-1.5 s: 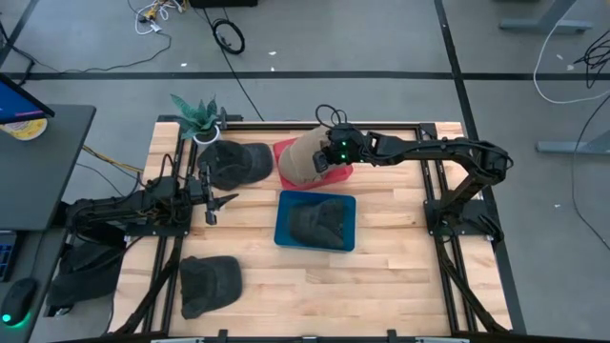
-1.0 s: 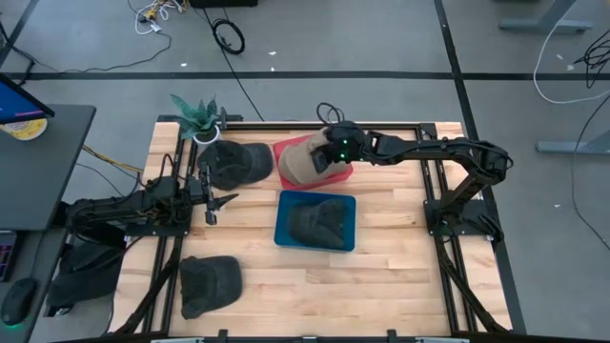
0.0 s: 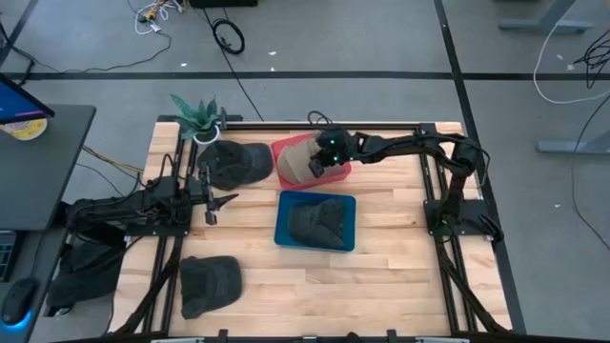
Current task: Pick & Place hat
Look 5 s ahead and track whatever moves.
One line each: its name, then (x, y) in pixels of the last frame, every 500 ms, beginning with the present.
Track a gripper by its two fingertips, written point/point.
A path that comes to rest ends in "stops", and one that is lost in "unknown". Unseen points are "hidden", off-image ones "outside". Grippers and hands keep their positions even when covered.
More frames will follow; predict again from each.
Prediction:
robot's right gripper: (313, 160)/(313, 160) (314, 155)/(315, 154) (315, 143)/(315, 143) (306, 176)/(306, 175) (314, 200)/(314, 198) (360, 189)/(359, 187) (405, 188)/(404, 186) (422, 186)/(422, 184) (416, 188)/(416, 187) (409, 190)/(408, 188) (383, 199)/(383, 197)

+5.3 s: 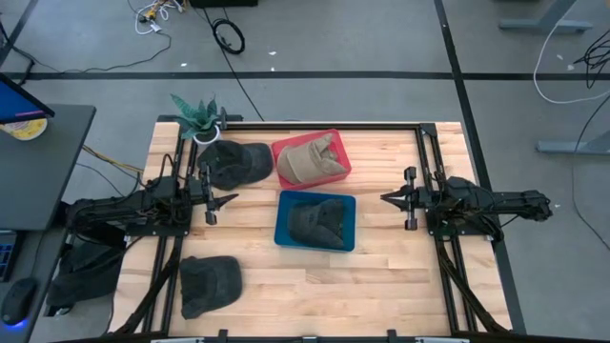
robot's left gripper: (236, 183)/(238, 194) (236, 183)/(238, 194) (236, 183)/(238, 194) (235, 179)/(237, 190) (233, 177)/(234, 187) (215, 188)/(208, 199) (191, 209)/(179, 221) (200, 265)/(187, 277) (223, 301)/(211, 313) (228, 300)/(219, 312) (233, 300)/(224, 310)

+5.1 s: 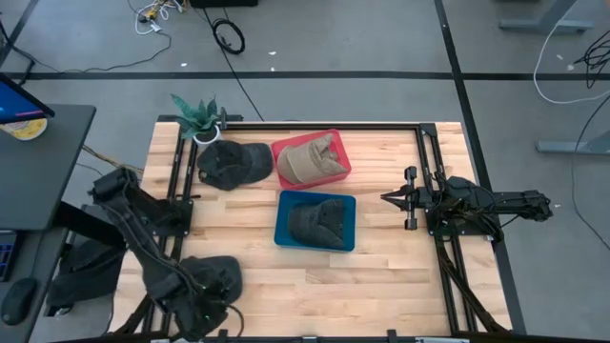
dark grey cap: (210, 285) (210, 285) (211, 285) (218, 287) (229, 283) (261, 254) (292, 225) (310, 217) (314, 219) stops
robot's left gripper: (228, 299)/(219, 309) (214, 279)/(206, 289) (216, 271)/(208, 279) (220, 279)/(218, 282) (230, 275)/(229, 276) (258, 243)/(258, 243) (299, 215)/(298, 215) (315, 208)/(315, 208) (317, 205)/(312, 208) (311, 203)/(305, 213) (293, 205)/(292, 214)

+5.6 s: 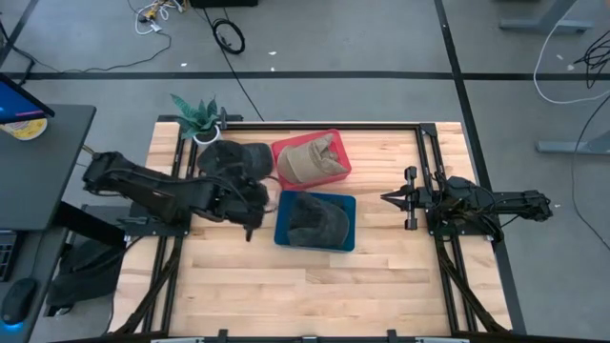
dark grey cap: (234, 165) (234, 165) (234, 165) (234, 165) (234, 165) (237, 166) (249, 174) (262, 182) (293, 197) (313, 209) (316, 216)
robot's left gripper: (259, 183)/(261, 190) (235, 161)/(241, 168) (228, 156)/(238, 167) (222, 158)/(233, 167) (223, 165)/(233, 175) (231, 171)/(232, 172) (234, 168)/(235, 168) (253, 178)/(253, 178) (281, 195)/(281, 195) (300, 205)/(300, 205) (307, 217)/(307, 218)

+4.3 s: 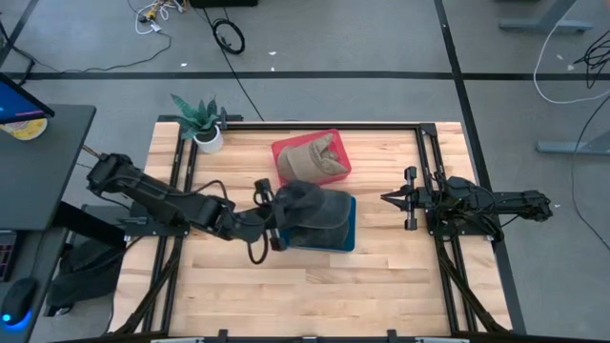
dark grey cap: (312, 206) (315, 213) (317, 218) stops
robot's left gripper: (297, 203)/(298, 204) (303, 210)/(303, 211) (310, 226)/(310, 227) (309, 223)/(310, 232) (316, 212)/(318, 223) (315, 219)/(315, 220) (313, 230)/(313, 230) (316, 223)/(316, 224) (321, 222)/(321, 223) stops

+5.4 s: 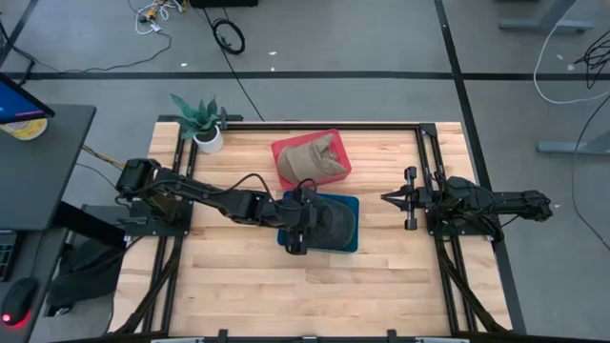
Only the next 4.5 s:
robot's left gripper: (321, 221)/(321, 223) (321, 224)/(321, 225) (312, 216)/(312, 218) (301, 212)/(301, 214) (300, 214)/(300, 216) (298, 208)/(298, 210) (296, 206)/(296, 207) (252, 175)/(252, 177) (207, 169)/(207, 171) (201, 170)/(201, 171)

